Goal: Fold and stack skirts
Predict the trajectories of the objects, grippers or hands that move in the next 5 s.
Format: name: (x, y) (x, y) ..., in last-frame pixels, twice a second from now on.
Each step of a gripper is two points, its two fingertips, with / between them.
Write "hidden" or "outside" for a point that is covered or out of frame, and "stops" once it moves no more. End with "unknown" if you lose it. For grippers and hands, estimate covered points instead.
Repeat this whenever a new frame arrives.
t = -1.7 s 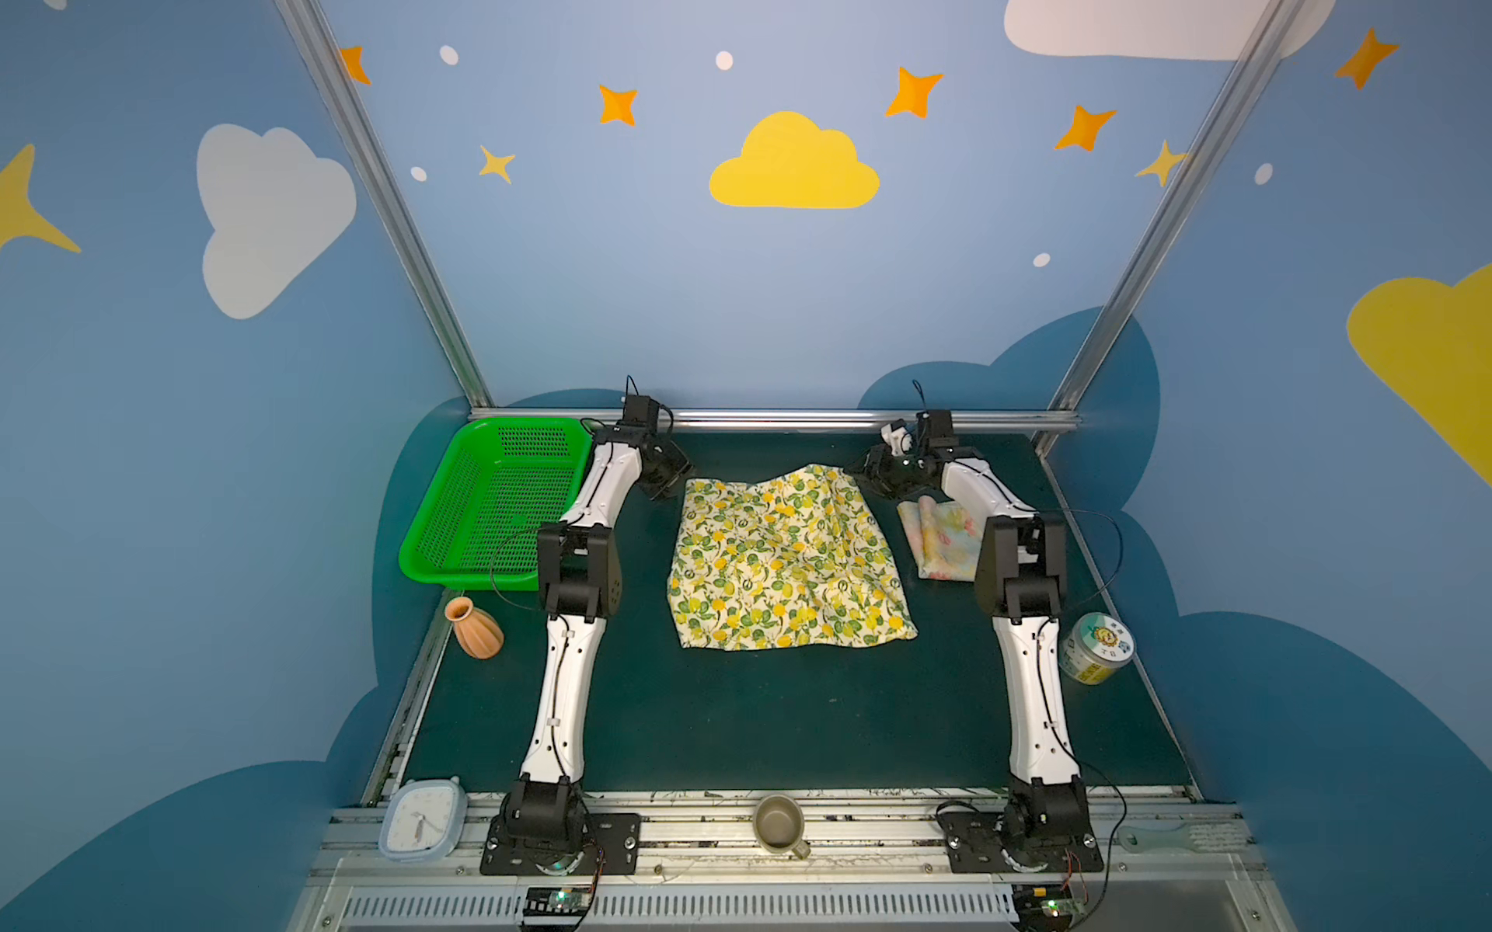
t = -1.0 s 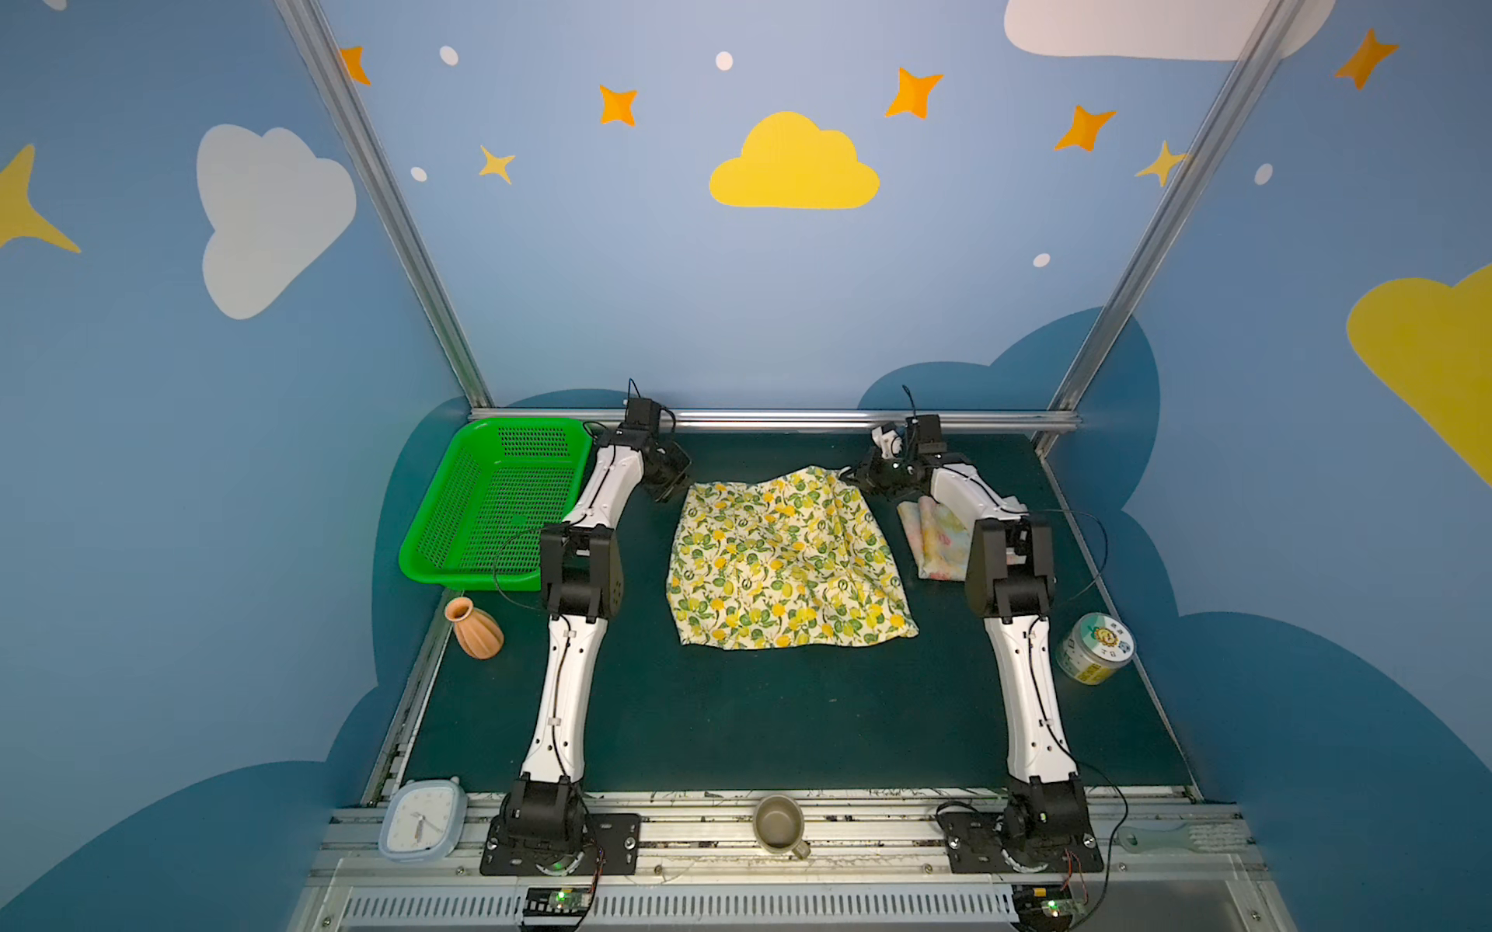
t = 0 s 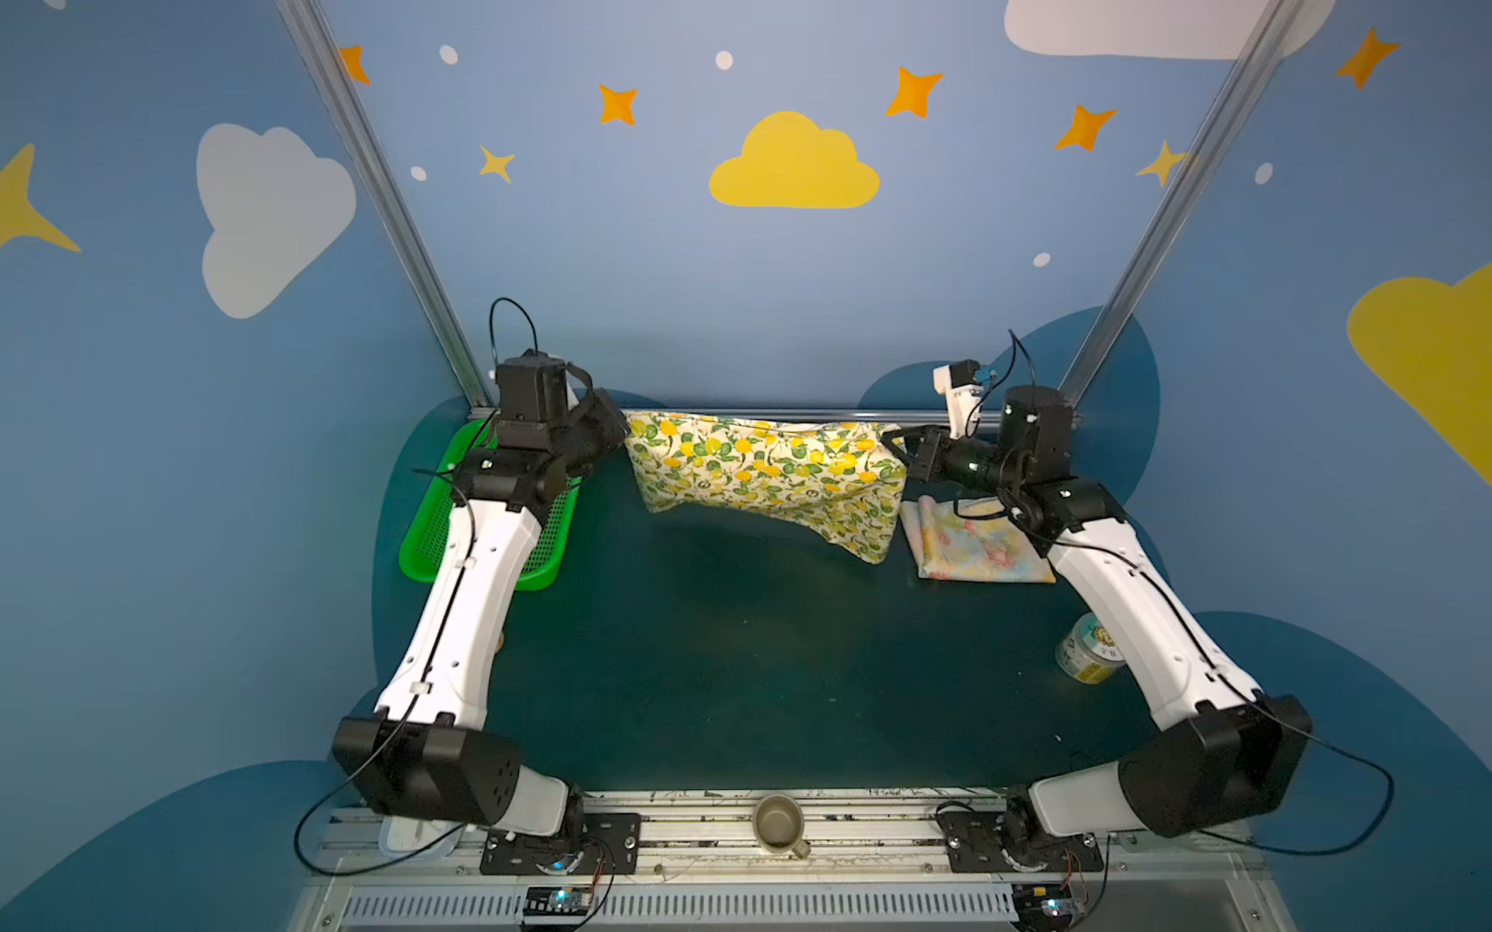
lemon-print skirt: (772, 473) (772, 452) (772, 431) (768, 546) (771, 572) stops
robot's left gripper: (617, 416)/(617, 416) (622, 403)/(623, 403) (642, 365)/(642, 365) (653, 580)/(666, 567) (656, 596)/(683, 571) (663, 630)/(693, 607) (655, 658)/(684, 632) (653, 670)/(678, 645) (657, 657)/(674, 637) (665, 637)/(669, 632) (655, 625)/(655, 625)
robot's right gripper: (888, 436)/(888, 436) (878, 430)/(878, 430) (882, 401)/(882, 401) (850, 587)/(857, 587) (839, 576)/(857, 577) (836, 633)/(852, 634) (858, 638)/(879, 639) (865, 655)/(884, 655) (871, 652)/(886, 652) (879, 646)/(879, 646) (886, 658)/(886, 658)

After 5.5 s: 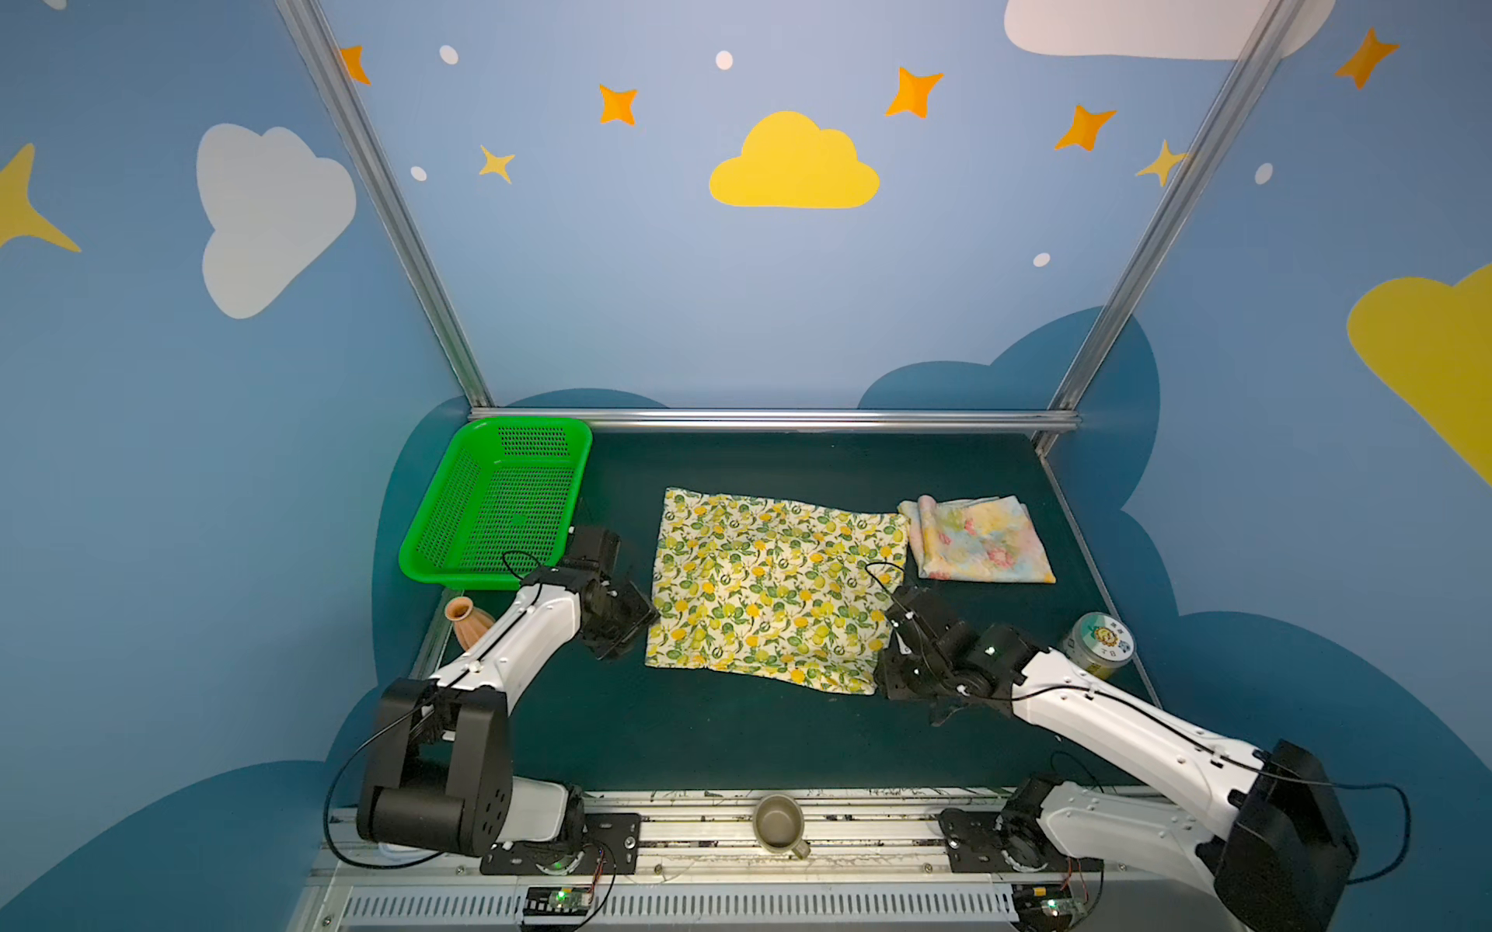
lemon-print skirt: (774, 589) (774, 589) (774, 589) (777, 592) (781, 594) (779, 572) (773, 555) (767, 529) (767, 475) (767, 534) (767, 580)
robot's left gripper: (635, 647)/(657, 620) (638, 655)/(660, 630) (641, 654)/(660, 630) (638, 656)/(659, 630) (651, 676)/(670, 652) (668, 653)/(668, 653) (623, 539)/(623, 538) (628, 452)/(628, 452) (617, 415)/(618, 414) (638, 662)/(651, 630) (662, 620)/(678, 592)
robot's right gripper: (878, 676)/(901, 675) (876, 681)/(899, 689) (861, 681)/(875, 689) (878, 679)/(878, 679) (878, 681)/(878, 681) (876, 671)/(876, 671) (888, 592)/(888, 592) (885, 476)/(885, 476) (895, 442)/(895, 442) (863, 626)/(877, 637) (870, 631)/(890, 641)

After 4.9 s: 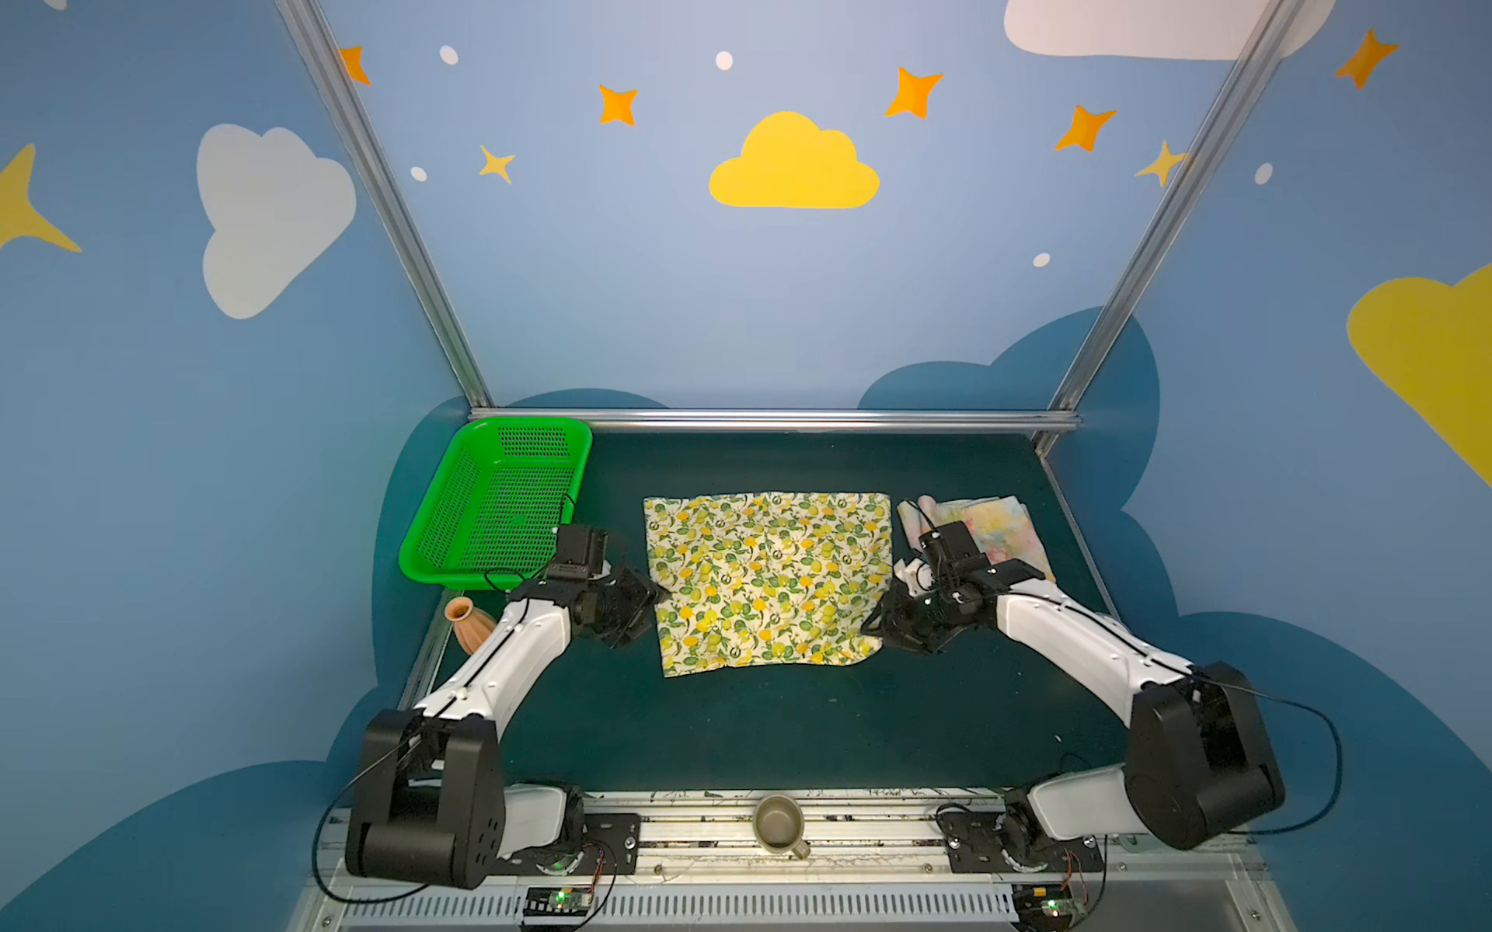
robot's left gripper: (653, 624)/(668, 594) (685, 608)/(702, 584) (692, 613)/(709, 590) (759, 623)/(791, 605) (777, 643)/(810, 628) (778, 644)/(811, 626) (781, 645)/(813, 627) (767, 644)/(798, 625) (726, 651)/(755, 627) (706, 642)/(736, 616) (689, 664)/(718, 637)
robot's right gripper: (863, 630)/(882, 640) (875, 644)/(879, 646) (856, 671)/(863, 671) (857, 651)/(870, 651) (860, 633)/(868, 634) (851, 623)/(860, 624) (874, 625)/(890, 630) (882, 614)/(890, 616) (860, 619)/(860, 619) (864, 639)/(864, 639) (867, 658)/(867, 658)

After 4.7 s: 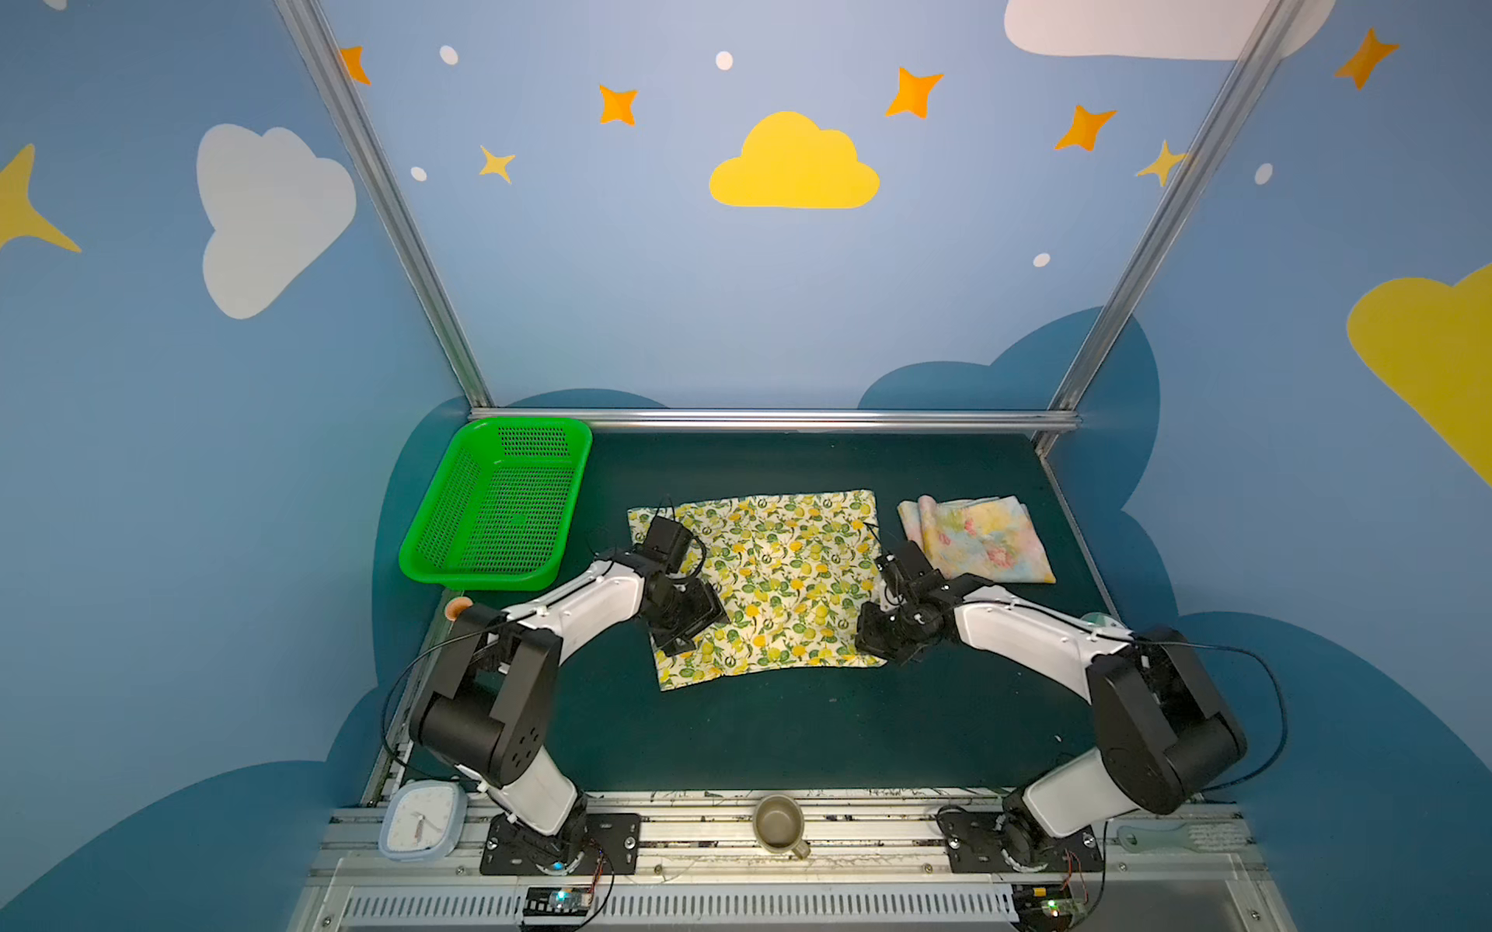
robot's left gripper: (698, 648)/(727, 621) (689, 664)/(718, 638) (702, 691)/(734, 664) (689, 662)/(721, 634) (681, 670)/(713, 645) (727, 671)/(760, 650) (769, 672)/(802, 652) (678, 645)/(703, 615) (613, 645)/(626, 613) (603, 633)/(615, 607) (605, 630)/(616, 607)
robot's right gripper: (859, 647)/(860, 647) (875, 651)/(875, 651) (860, 600)/(860, 600) (875, 583)/(875, 583) (880, 602)/(880, 602) (886, 612)/(886, 612) (892, 615)/(892, 615) (850, 620)/(850, 620) (814, 645)/(820, 645) (803, 636)/(809, 637) (809, 633)/(814, 634)

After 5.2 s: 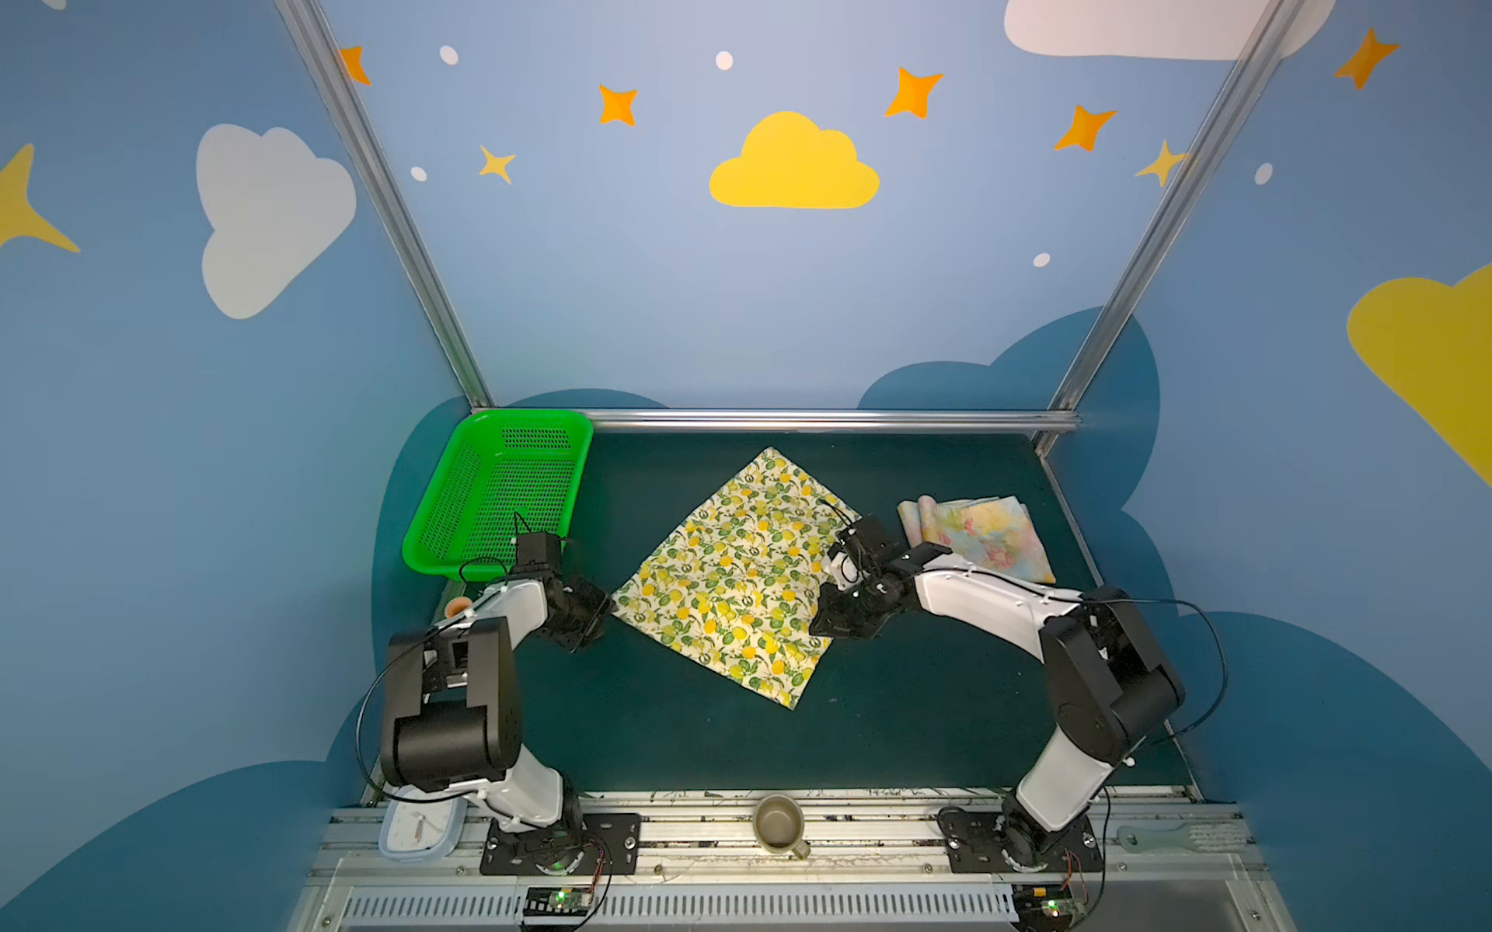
robot's left gripper: (605, 630)/(615, 609) (617, 620)/(629, 599) (610, 616)/(622, 597) (612, 618)/(621, 606) (617, 612)/(618, 611) (617, 601)/(617, 601) (617, 595)/(617, 595) (617, 595)/(617, 595) (618, 592)/(618, 591) (609, 565)/(609, 565) (592, 568)/(592, 567)
robot's right gripper: (810, 631)/(815, 633) (810, 631)/(815, 632) (810, 631)/(814, 632) (810, 630)/(815, 632) (806, 643)/(811, 643) (788, 680)/(806, 670) (770, 707)/(782, 694) (772, 706)/(781, 694) (776, 698)/(776, 698) (766, 695)/(766, 695) (750, 724)/(750, 724)

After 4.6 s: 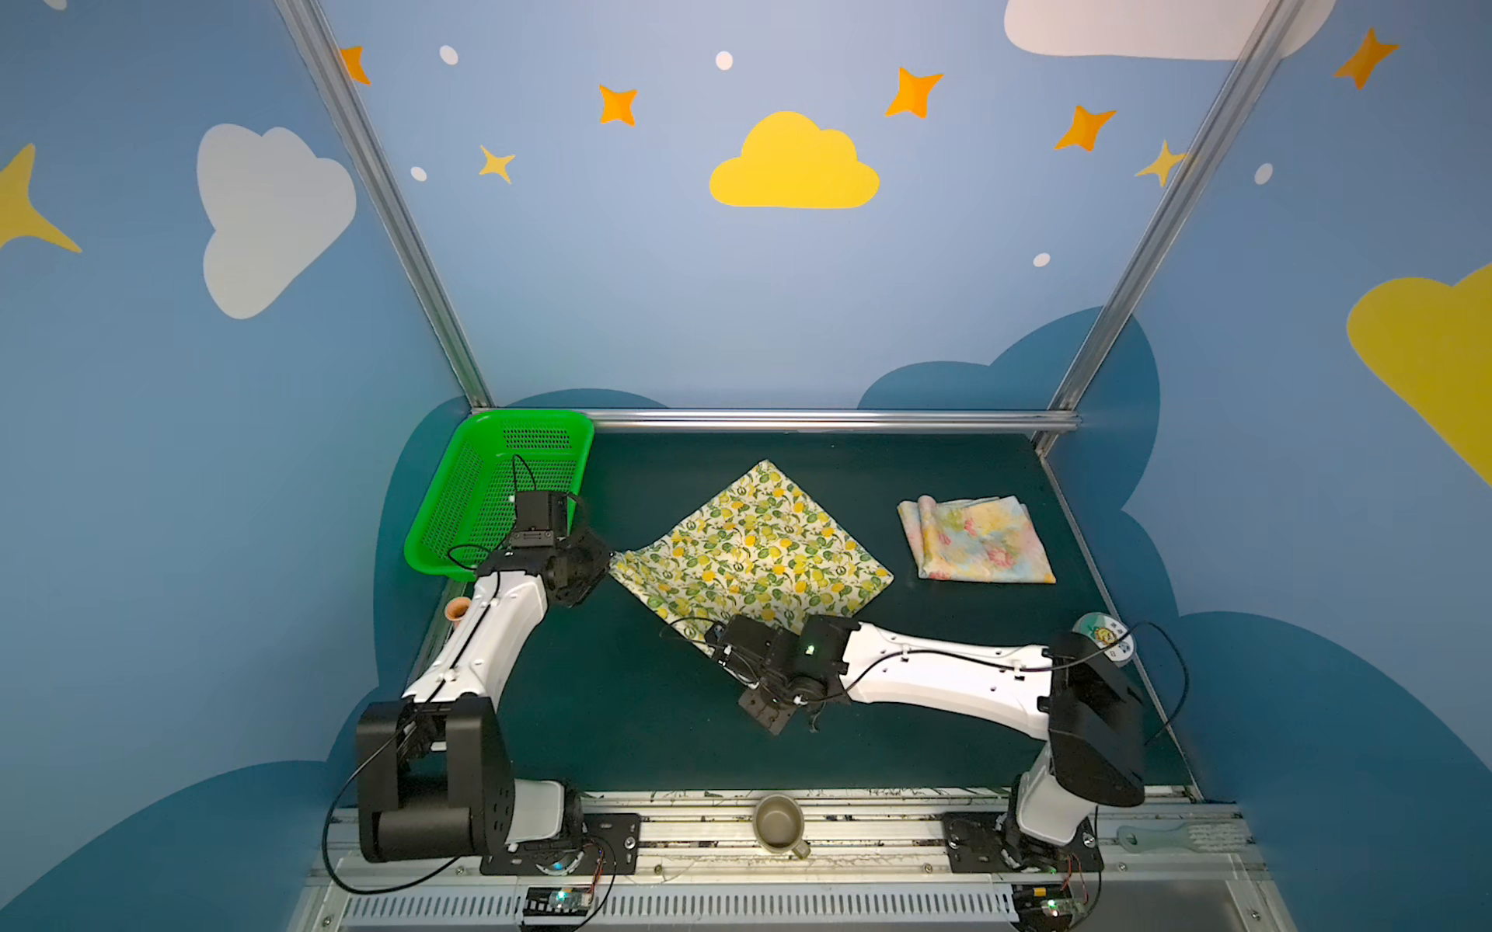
lemon-print skirt: (755, 576) (736, 597) (718, 618) (717, 617) (720, 614) (723, 611) (726, 610) stops
robot's left gripper: (605, 563)/(605, 563) (588, 571)/(588, 571) (564, 589)/(564, 589) (585, 562)/(585, 562) (638, 522)/(638, 521) (672, 510)/(672, 509) (687, 501)/(687, 501) (693, 499)/(693, 499) (702, 499)/(702, 499) stops
robot's right gripper: (763, 697)/(763, 697) (746, 735)/(746, 735) (729, 764)/(729, 764) (747, 724)/(747, 724) (783, 680)/(783, 680) (798, 664)/(798, 664) (803, 660)/(803, 660) (808, 656)/(808, 656) (813, 656)/(813, 656) stops

